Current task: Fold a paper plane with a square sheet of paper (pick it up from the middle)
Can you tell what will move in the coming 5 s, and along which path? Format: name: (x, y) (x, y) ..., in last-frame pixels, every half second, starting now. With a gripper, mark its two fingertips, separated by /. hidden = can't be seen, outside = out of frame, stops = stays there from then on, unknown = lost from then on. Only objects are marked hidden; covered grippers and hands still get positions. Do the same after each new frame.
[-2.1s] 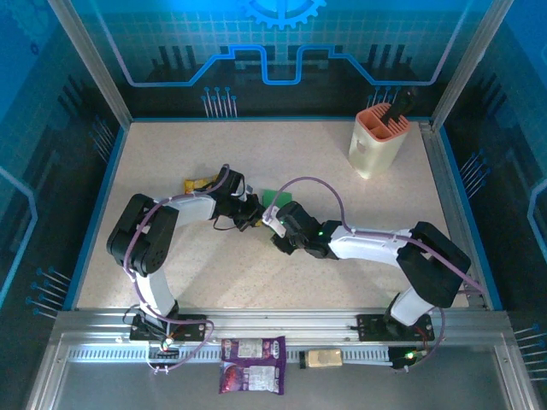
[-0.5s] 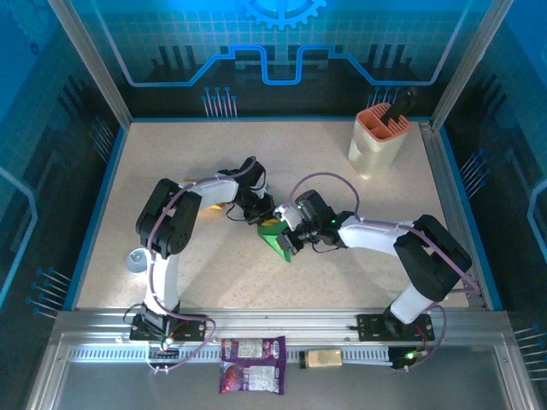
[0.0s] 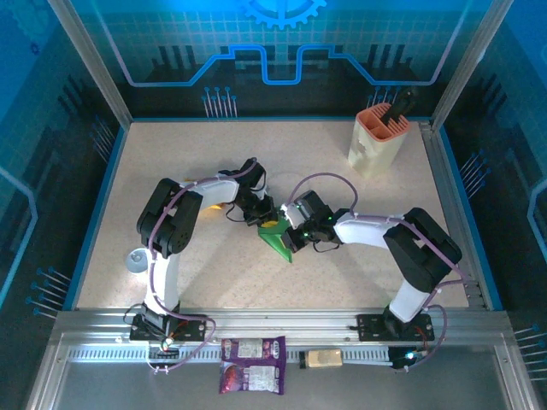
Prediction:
robot's left gripper: (274, 225)/(276, 224) (274, 220)/(277, 219) (273, 223)/(273, 223) (273, 223)/(273, 223) (273, 223)/(273, 223) (273, 223)/(273, 223) (273, 223)/(273, 223) (273, 223)/(273, 223) (268, 220)/(271, 219) (260, 222)/(263, 220) (271, 229)/(272, 228)

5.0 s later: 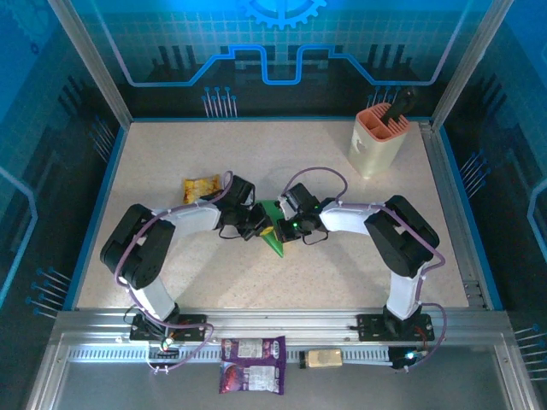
robot's right gripper: (279, 236)/(279, 236) (278, 236)/(279, 236) (278, 236)/(279, 236) (277, 232)/(284, 230) (276, 242)/(277, 241) (275, 247)/(275, 247) (273, 247)/(274, 247) (273, 243)/(273, 243) (274, 246)/(275, 246) stops

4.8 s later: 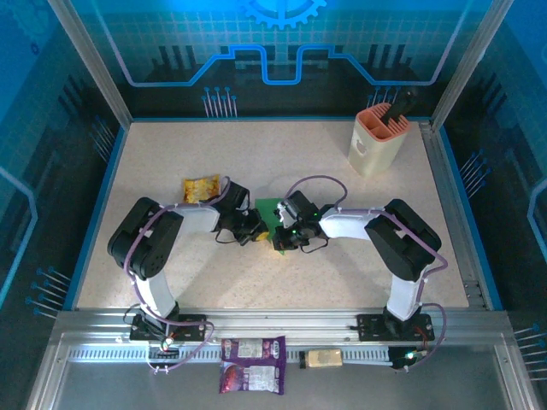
robot's left gripper: (267, 234)/(267, 233) (267, 232)/(268, 232) (267, 231)/(267, 231) (267, 231)/(267, 230) (267, 231)/(267, 230) (269, 231)/(269, 230) (271, 229)/(271, 229) (274, 233)/(274, 233) (270, 232)/(271, 232) (259, 223)/(259, 223) (253, 217)/(254, 216)
robot's right gripper: (276, 247)/(277, 247) (275, 246)/(276, 246) (273, 241)/(274, 241) (274, 243)/(275, 243) (289, 254)/(289, 254) (277, 239)/(277, 239) (279, 242)/(280, 242) (279, 242)/(280, 242) (283, 242)/(283, 242) (289, 241)/(289, 241) (290, 243)/(291, 243)

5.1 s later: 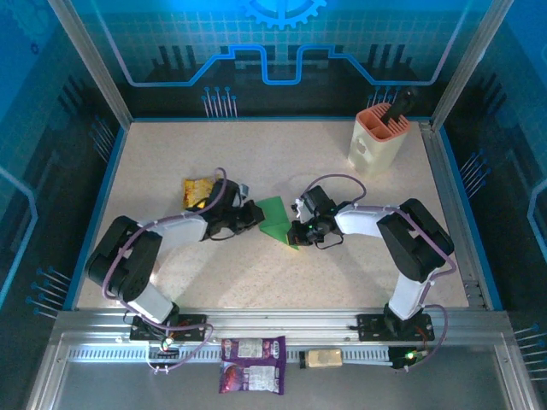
robot's left gripper: (264, 218)/(264, 218) (277, 233)/(278, 233) (263, 229)/(264, 229) (248, 217)/(250, 216) (260, 228)/(267, 222) (261, 235)/(268, 229) (263, 233)/(270, 227) (264, 233)/(271, 226) (269, 224)/(275, 218) (270, 226)/(276, 221) (269, 227)/(273, 224)
robot's right gripper: (290, 243)/(291, 243) (290, 243)/(291, 243) (291, 244)/(291, 244) (288, 242)/(291, 242) (281, 232)/(287, 233) stops

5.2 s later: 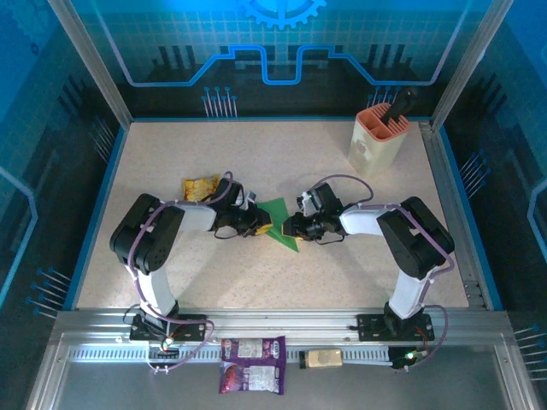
green folded paper: (276, 221) (275, 220) (274, 220) (272, 220) (270, 221) (268, 222) (264, 225) stops
robot's left gripper: (270, 227)/(273, 224) (269, 226)/(270, 226) (269, 224)/(269, 224) (268, 222)/(268, 222) (268, 223)/(268, 222) (264, 224)/(268, 221) (255, 215)/(262, 209) (250, 226)/(256, 220) (262, 228)/(268, 221) (264, 232)/(269, 226) (264, 232)/(271, 226)
robot's right gripper: (284, 233)/(291, 235) (285, 224)/(297, 222) (279, 237)/(288, 229) (278, 239)/(287, 230) (280, 239)/(285, 233) (281, 238)/(283, 235) (276, 242)/(278, 240) stops

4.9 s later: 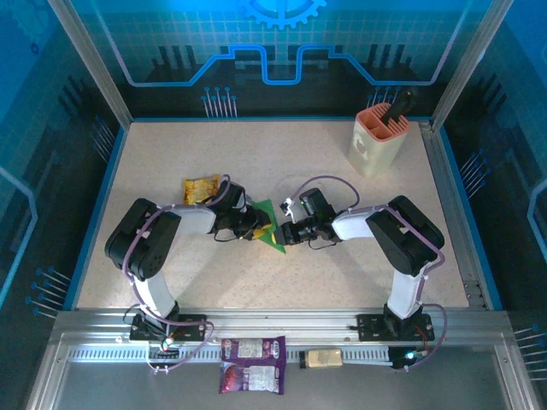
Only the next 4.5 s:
robot's left gripper: (264, 232)/(271, 226) (264, 232)/(272, 225) (265, 221)/(271, 216) (275, 218)/(275, 218) (272, 220)/(273, 220) stops
robot's right gripper: (274, 240)/(277, 239) (278, 241)/(279, 241) (279, 240)/(279, 240) (279, 240)/(279, 240) (279, 240)/(280, 240) (280, 242)/(282, 242) (283, 244)/(284, 245) (283, 244)/(285, 245) (283, 244)/(285, 245) (282, 232)/(290, 233)

